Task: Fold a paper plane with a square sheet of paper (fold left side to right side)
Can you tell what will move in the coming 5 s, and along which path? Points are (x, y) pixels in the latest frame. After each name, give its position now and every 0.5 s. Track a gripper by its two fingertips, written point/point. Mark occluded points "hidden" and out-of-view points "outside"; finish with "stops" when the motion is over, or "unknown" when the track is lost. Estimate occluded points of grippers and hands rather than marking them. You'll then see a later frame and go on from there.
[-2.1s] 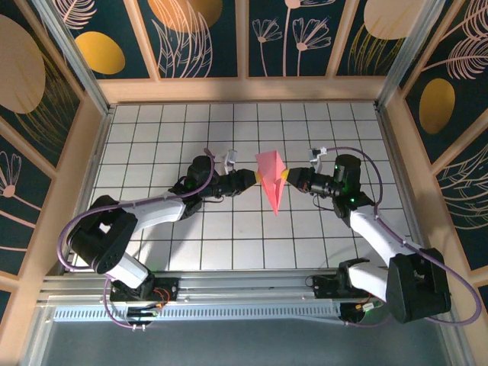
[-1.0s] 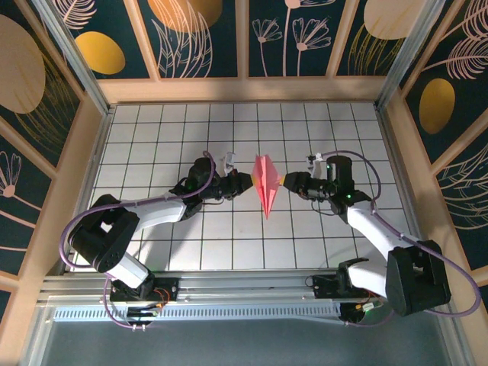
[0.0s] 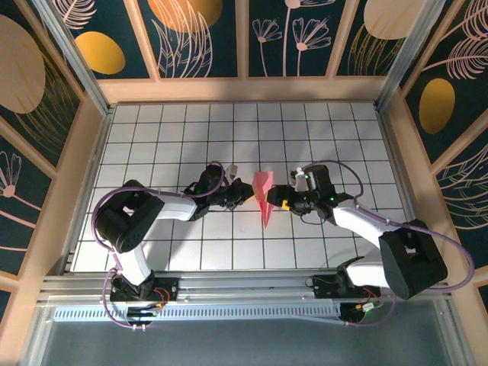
pink paper plane: (264, 195) (265, 197) (266, 198) (266, 199) (267, 200) (268, 202) (269, 203) (269, 204) (270, 205) (268, 204) (266, 184)
robot's left gripper: (255, 193)/(255, 193) (257, 195)/(257, 195) (257, 196)/(257, 196) (257, 196)/(257, 196) (257, 198)/(257, 198) (258, 200)/(258, 200) (259, 200)/(259, 200) (259, 202)/(259, 202) (261, 203)/(261, 203) (259, 205)/(261, 203) (231, 177)/(239, 173)
robot's right gripper: (266, 199)/(280, 205) (262, 201)/(276, 207) (262, 201)/(276, 207) (262, 201)/(276, 208) (261, 205)/(272, 210) (260, 206)/(272, 209) (262, 208)/(271, 210) (265, 212)/(270, 213) (264, 214)/(268, 215) (264, 214)/(265, 215) (263, 198)/(264, 198)

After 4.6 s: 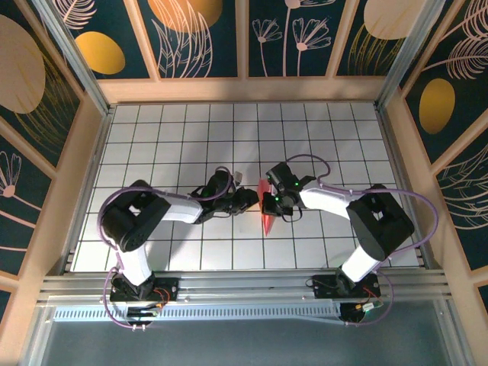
pink paper plane: (268, 204) (265, 179) (266, 166) (268, 161) (270, 156) (269, 155) (269, 156) (271, 156) stops
robot's left gripper: (256, 203)/(259, 200) (222, 176)/(232, 171) (189, 187)/(205, 180) (181, 192)/(198, 184) (184, 193)/(202, 186) (185, 194)/(203, 187) (186, 194)/(204, 187) (184, 192)/(202, 184) (183, 193)/(201, 185) (183, 191)/(202, 183) (181, 189)/(203, 178)
robot's right gripper: (265, 213)/(265, 213) (263, 192)/(263, 192) (264, 165)/(264, 165) (268, 162)/(268, 162) (269, 164)/(269, 164) (269, 165)/(270, 165) (268, 165)/(273, 165) (268, 165)/(275, 166) (269, 165)/(276, 166) (268, 160)/(279, 160) (270, 154)/(285, 154)

